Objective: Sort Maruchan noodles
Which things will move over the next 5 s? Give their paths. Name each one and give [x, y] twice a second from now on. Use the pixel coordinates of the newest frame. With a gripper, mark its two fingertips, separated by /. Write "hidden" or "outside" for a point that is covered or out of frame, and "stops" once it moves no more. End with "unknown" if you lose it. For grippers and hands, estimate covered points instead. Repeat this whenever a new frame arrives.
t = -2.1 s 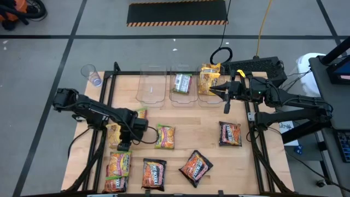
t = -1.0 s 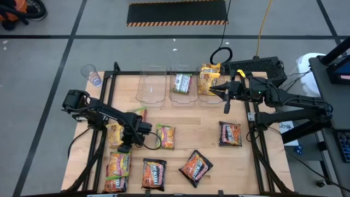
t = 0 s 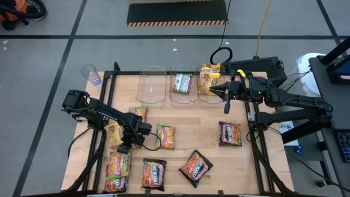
green and pink noodle packet: [119, 165] [119, 165] [119, 165] [119, 165] [119, 164] [119, 164] [120, 164] [120, 164] [121, 163] [129, 159] [134, 156]
robot's left gripper: [126, 152]/[125, 153] [127, 150]/[126, 152] [127, 153]/[126, 155] [129, 152]/[128, 154] [131, 152]/[130, 154] [130, 153]/[129, 154] [130, 153]/[130, 153] [131, 152]/[131, 152] [131, 152]/[131, 152] [136, 146]/[136, 146] [139, 140]/[139, 140]
robot's right gripper: [209, 89]/[210, 88] [209, 89]/[210, 88] [209, 89]/[210, 88] [209, 89]/[210, 88] [209, 89]/[210, 88] [209, 89]/[210, 88] [209, 89]/[210, 88] [209, 89]/[210, 88] [196, 104]/[196, 103] [195, 112]/[194, 111] [182, 125]/[182, 124]

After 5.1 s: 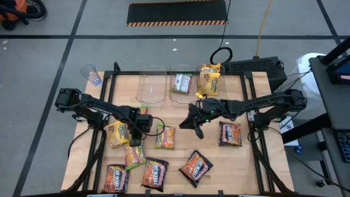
green and pink noodle packet: [135, 155] [137, 152] [142, 144] [142, 144] [143, 142] [143, 141] [144, 141] [145, 140] [148, 139] [147, 136] [147, 135]
robot's left gripper: [139, 139]/[139, 139] [141, 137]/[141, 137] [143, 129]/[143, 129] [143, 129]/[143, 129] [147, 128]/[147, 128] [146, 128]/[146, 128] [146, 128]/[146, 128] [148, 128]/[148, 128] [151, 127]/[151, 127] [152, 126]/[152, 126] [153, 125]/[153, 125]
robot's right gripper: [179, 128]/[179, 126] [171, 128]/[170, 125] [167, 123]/[167, 121] [156, 129]/[156, 127] [152, 136]/[152, 134] [151, 131]/[151, 129] [151, 128]/[151, 126] [151, 128]/[151, 126] [151, 129]/[152, 127] [151, 128]/[151, 126] [151, 125]/[151, 125]

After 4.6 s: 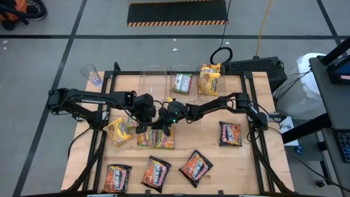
green and pink noodle packet: [147, 136] [147, 135] [149, 130] [151, 119] [164, 100] [178, 88] [184, 94] [184, 97] stops
robot's left gripper: [152, 126]/[152, 126] [153, 124]/[153, 125] [148, 119]/[148, 120] [135, 116]/[135, 117] stops
robot's right gripper: [151, 128]/[151, 127] [151, 125]/[151, 125] [152, 123]/[152, 123] [155, 113]/[155, 113] [166, 95]/[166, 95] [181, 80]/[181, 80] [186, 93]/[186, 93] [190, 102]/[190, 102] [188, 101]/[188, 101] [188, 102]/[188, 101] [184, 97]/[184, 94]

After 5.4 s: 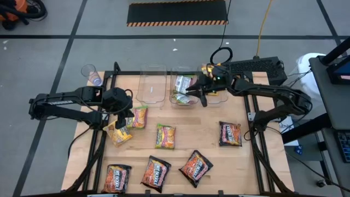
green and pink noodle packet: [165, 137] [165, 137] [165, 137] [165, 137] [165, 137] [165, 137] [165, 137] [165, 137] [165, 137] [164, 135] [166, 126]
robot's right gripper: [185, 93]/[185, 90] [182, 113]/[182, 110] [182, 126]/[181, 123] [180, 129]/[179, 126] [178, 129]/[176, 126] [176, 129]/[174, 126] [175, 131]/[173, 128] [173, 131]/[172, 128] [173, 130]/[173, 130] [170, 126]/[170, 126] [168, 120]/[168, 120]

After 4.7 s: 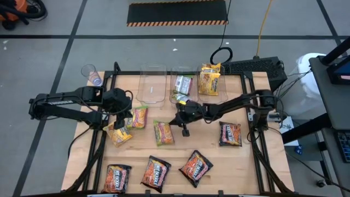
green and pink noodle packet: [164, 133] [167, 121] [173, 99] [180, 86] [184, 83] [187, 87] [189, 91] [188, 96] [186, 96] stops
robot's right gripper: [168, 124]/[168, 124] [169, 115]/[169, 115] [175, 92]/[175, 92] [182, 77]/[182, 77] [188, 75]/[188, 75] [191, 84]/[191, 84] [188, 95]/[188, 95] [190, 107]/[190, 107] [188, 102]/[188, 102] [188, 102]/[188, 102] [187, 100]/[187, 98]

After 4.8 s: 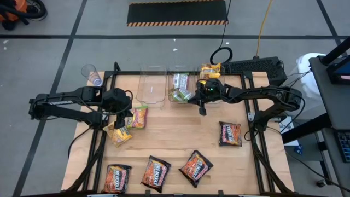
robot's right gripper: [187, 102]/[187, 101] [185, 97]/[185, 93] [184, 95]/[185, 92] [186, 83]/[187, 80] [188, 72]/[189, 69] [182, 72]/[183, 70] [179, 68]/[180, 66] [176, 64]/[177, 62] [178, 66]/[179, 64] [179, 75]/[181, 74] [181, 75]/[182, 74]

